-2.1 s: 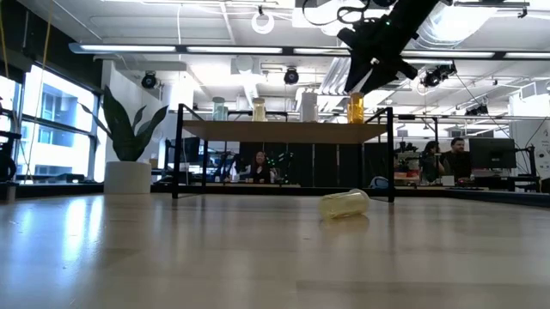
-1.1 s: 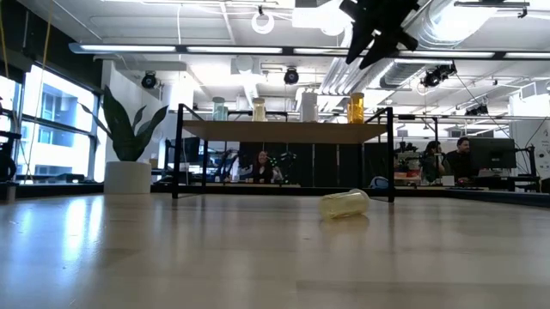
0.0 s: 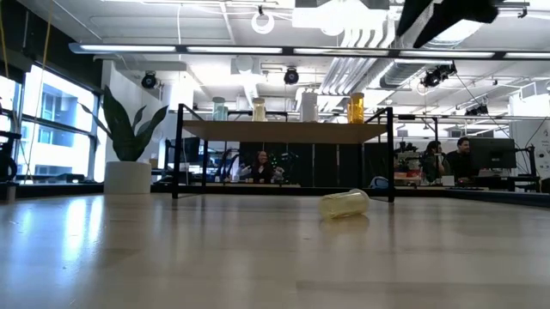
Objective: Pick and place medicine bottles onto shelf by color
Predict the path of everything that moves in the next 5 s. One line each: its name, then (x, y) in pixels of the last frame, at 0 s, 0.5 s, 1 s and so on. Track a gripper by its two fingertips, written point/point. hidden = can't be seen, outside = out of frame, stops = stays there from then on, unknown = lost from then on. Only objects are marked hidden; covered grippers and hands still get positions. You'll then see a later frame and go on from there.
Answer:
robot's left gripper: outside outside outside (254, 14)/outside (293, 72)/(309, 53) (314, 148)/(334, 139) (324, 182)/(344, 175) (325, 184)/(345, 176) (326, 211)/(348, 205) (326, 217)/(336, 217) (327, 213)/(336, 212)
robot's right gripper: (398, 37)/(413, 48) (434, 36)/(449, 50) (475, 18)/(488, 38) outside outside (546, 27)/outside (520, 38)/(535, 55) (518, 39)/(533, 56) (499, 47)/(516, 61) stops

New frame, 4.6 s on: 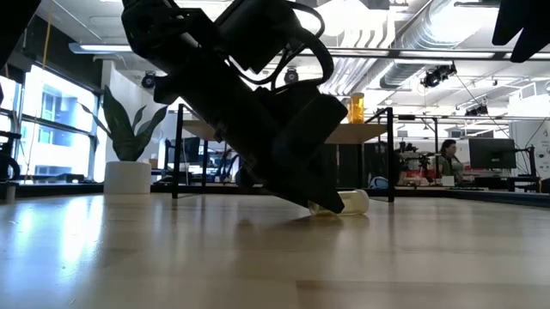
pale yellow medicine bottle: (339, 203) (335, 202) (346, 175) (352, 82) (310, 2) hidden (250, 10) (243, 14) (238, 11) (235, 1) (234, 0)
robot's left gripper: (326, 217)/(335, 217) (327, 209)/(335, 207) (338, 181)/(346, 175) (347, 95)/(353, 86) outside outside (251, 17)/(253, 11) (244, 23)/(245, 14) (243, 18)/(243, 8) (244, 5)/outside (243, 2)/outside
robot's right gripper: (498, 47)/(516, 61) (492, 46)/(510, 60) (460, 28)/(477, 46) outside/(433, 19) outside outside outside outside outside outside outside

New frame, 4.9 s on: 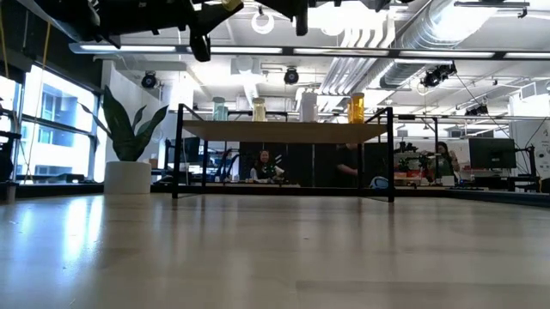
pale yellow medicine bottle: (234, 0) (234, 0) (235, 1) (235, 1) (238, 5) (244, 14) (253, 31) (265, 45) (256, 76) (253, 86) (261, 99)
robot's left gripper: (244, 3)/outside (243, 3)/outside (244, 6)/outside (244, 7)/outside (244, 8)/outside (245, 29)/(244, 15) (242, 55)/(244, 34) (224, 53)/(228, 36) (218, 54)/(222, 38) (217, 58)/(221, 42) (216, 62)/(220, 47)
robot's right gripper: outside outside outside outside outside/(247, 0) outside/(249, 12) (253, 18)/(257, 28) (264, 34)/(268, 39) (250, 73)/(254, 77) (248, 68)/(252, 71) (254, 86)/(258, 89)

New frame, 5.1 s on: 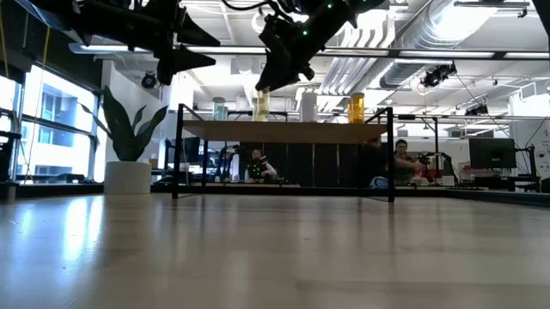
robot's left gripper: (216, 62)/(220, 47) (216, 62)/(220, 47) (216, 62)/(220, 48) (216, 62)/(220, 48) (216, 62)/(220, 48) (216, 62)/(220, 48) (216, 62)/(220, 48) (216, 61)/(220, 48) (216, 62)/(220, 49) (219, 39)/(221, 25) outside
robot's right gripper: (257, 89)/(263, 91) (253, 95)/(259, 98) (252, 98)/(257, 100) (252, 98)/(258, 101) (252, 99)/(259, 102) (251, 99)/(259, 102) (250, 81)/(258, 85) (270, 54)/(277, 60) (325, 37)/(332, 46) (412, 34)/(421, 51) outside

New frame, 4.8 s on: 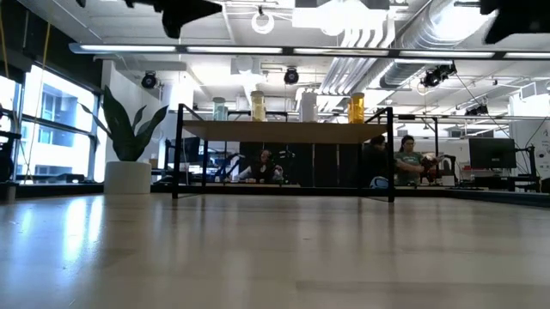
pale green medicine bottle: hidden hidden hidden hidden hidden hidden (488, 116) (272, 44) (243, 17) (227, 9) (204, 40)
robot's left gripper: (223, 9)/outside outside outside outside outside outside (193, 15)/outside (176, 48)/(162, 19) (181, 51)/(165, 21) (186, 55)/(173, 26) (190, 74)/(176, 44)
robot's right gripper: (476, 21)/(483, 45) outside outside outside outside outside outside (287, 26)/(295, 48) outside/(252, 17) outside/(242, 12) (213, 24)/(219, 39)

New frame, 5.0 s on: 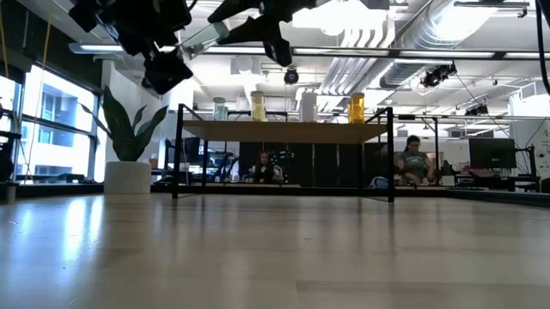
pale green medicine bottle: (204, 40) (196, 39) (195, 38) (194, 36) (198, 39) (223, 51) (222, 46) (204, 39) (205, 10) (208, 0) hidden
robot's left gripper: (190, 74)/(176, 44) (199, 62)/(184, 30) (199, 46)/(190, 28) (198, 43)/(192, 29) (203, 48)/(198, 36) (224, 61)/(223, 53) (225, 52)/(229, 48) (206, 50)/(211, 46) (210, 18)/(212, 10) outside outside
robot's right gripper: (213, 24)/(219, 39) (205, 23)/(212, 39) (204, 19)/(211, 36) (204, 19)/(211, 36) (208, 18)/(218, 44) (234, 4)/(240, 25) outside outside outside/(240, 10) outside/(233, 9) outside/(230, 12)

